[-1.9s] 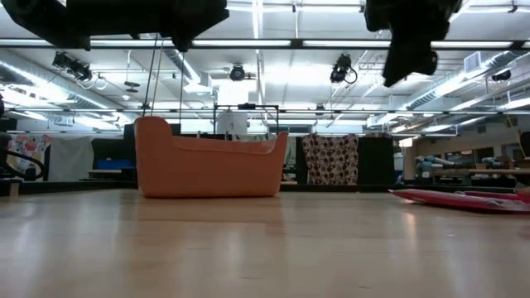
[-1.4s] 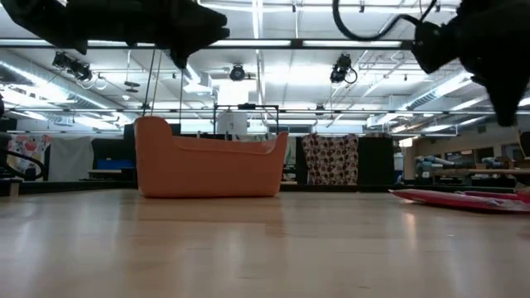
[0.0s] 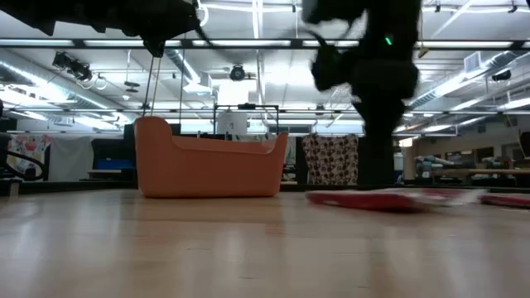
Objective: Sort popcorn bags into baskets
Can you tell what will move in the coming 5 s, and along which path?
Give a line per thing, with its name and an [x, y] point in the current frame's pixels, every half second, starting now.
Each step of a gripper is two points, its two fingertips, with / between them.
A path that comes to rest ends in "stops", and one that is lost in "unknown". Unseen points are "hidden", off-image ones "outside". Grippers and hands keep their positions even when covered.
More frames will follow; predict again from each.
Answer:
red popcorn bag: hidden hidden hidden [431, 207] [429, 206] [429, 206] [429, 206] [428, 206] [417, 194] [381, 144] [314, 113]
red popcorn bag: [377, 200] [344, 198] [344, 198] [324, 197] [310, 196] stops
red popcorn bag: [422, 196] [403, 195] stops
robot's left gripper: [200, 21]/[195, 8] [199, 27]/[194, 15] [199, 29]/[194, 16] [199, 29]/[195, 17] [199, 31]/[194, 19] [200, 31]/[196, 19] [202, 29]/[199, 20] [202, 29]/[199, 20] [202, 29]/[199, 20] [199, 19]/[193, 7] outside
robot's right gripper: [371, 162]/[371, 161] [495, 146]/[484, 150] outside [497, 202]/[486, 199] [397, 141]/[388, 141] outside/[503, 158] outside/[485, 186] outside/[476, 195] [490, 211]/[487, 210] [402, 79]/[401, 78] [317, 19]/[317, 19]

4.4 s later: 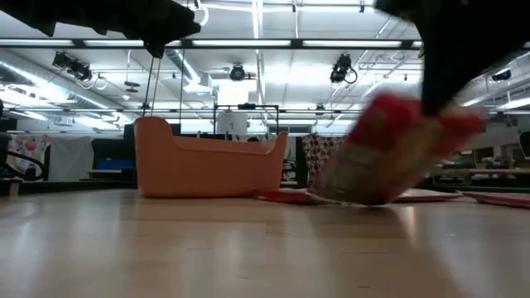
red popcorn bag: [394, 151] [327, 119] [261, 87] [194, 55] [180, 89] [182, 118] [207, 138] [220, 151] stops
robot's left gripper: [200, 26]/[196, 15] [189, 7]/outside outside outside outside outside outside outside [180, 7]/outside [181, 10]/[178, 2] [181, 13]/[177, 5]
robot's right gripper: [426, 113]/[424, 112] [332, 22]/[331, 22] [259, 19]/[259, 19] [209, 20]/[209, 20] [186, 64]/[186, 63] [200, 96]/[199, 95] [235, 129]/[233, 128] [275, 129]/[267, 126] [306, 83]/[306, 85] [334, 112]/[333, 114] [320, 172]/[312, 165]

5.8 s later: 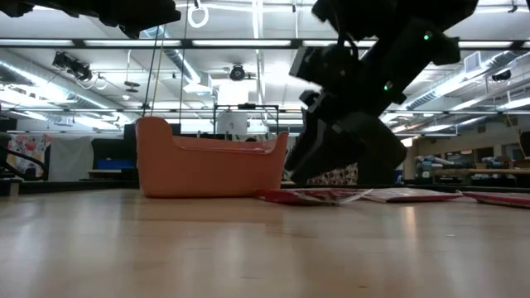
red popcorn bag: [310, 196] [309, 196] [307, 195] [295, 168] [271, 104] [253, 85] [237, 77] [219, 74] [190, 98] [186, 119] [214, 139]
robot's left gripper: [181, 14]/[177, 6] [181, 13]/[177, 5] [181, 15]/[177, 7] [181, 15]/[177, 7] [181, 15]/[177, 7] [181, 15]/[177, 7] [181, 12]/[177, 3] outside outside outside outside
robot's right gripper: [294, 177]/[288, 167] [297, 205]/[292, 189] [305, 204]/[301, 190] [304, 190]/[303, 189] [277, 63]/[277, 63] outside [240, 11]/[240, 11] [225, 28]/[226, 28] [197, 50]/[197, 50] [205, 87]/[205, 86] [250, 126]/[250, 125]

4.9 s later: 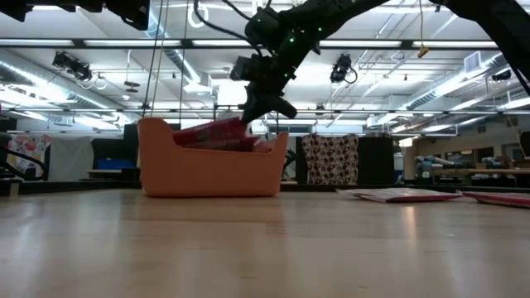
red popcorn bag: [210, 136] [223, 144] stops
red popcorn bag: [403, 195] [403, 195] [403, 195] [403, 195] [403, 195] [402, 195] [392, 188] [370, 173] [339, 108] [270, 66] [237, 93]
robot's right gripper: [243, 122]/[243, 121] [273, 126]/[268, 119] [319, 117]/[316, 114] [385, 164]/[378, 158] [431, 193]/[419, 183] [428, 202]/[417, 189] [419, 204]/[417, 203] [394, 174]/[394, 174] [352, 93]/[352, 93] [290, 55]/[290, 55] [253, 82]/[253, 81]

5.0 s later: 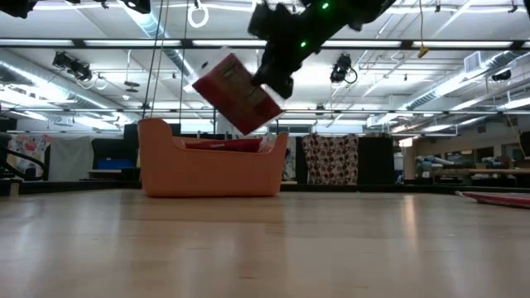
red popcorn bag: [237, 93] [225, 143] stops
red popcorn bag: [513, 200] [513, 200] [513, 200] [513, 200] [512, 200] [487, 200] [385, 197] [364, 196] [364, 196] [360, 195] [357, 188]
robot's right gripper: [253, 82]/[253, 81] [238, 106]/[239, 101] [303, 108]/[302, 102] [451, 155]/[448, 150] outside [487, 202]/[485, 197] [341, 135]/[338, 133] [327, 169]/[329, 162] [331, 190]/[336, 178] [347, 206]/[351, 195] [360, 200]/[360, 199]

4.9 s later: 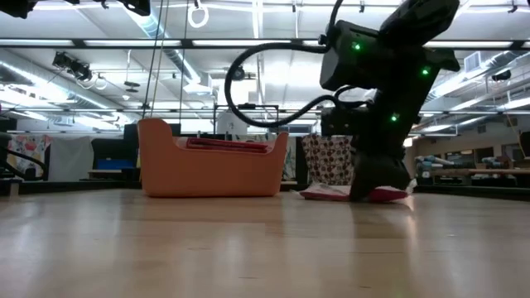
red popcorn bag: [357, 193] [358, 170] [351, 161] [314, 106] [268, 84] [226, 111] [231, 125] [231, 138] stops
robot's left gripper: outside outside outside outside outside outside outside outside outside [169, 23]/[165, 14] [157, 42]/[154, 33]
robot's right gripper: [359, 206]/[359, 205] [343, 153]/[343, 153] [339, 138]/[339, 138] [303, 78]/[303, 78] [262, 55]/[262, 55] [227, 84]/[227, 84] [231, 99]/[230, 97] [260, 119]/[259, 110] [296, 114]/[297, 112] [342, 94]/[342, 96] [379, 88]/[378, 92]

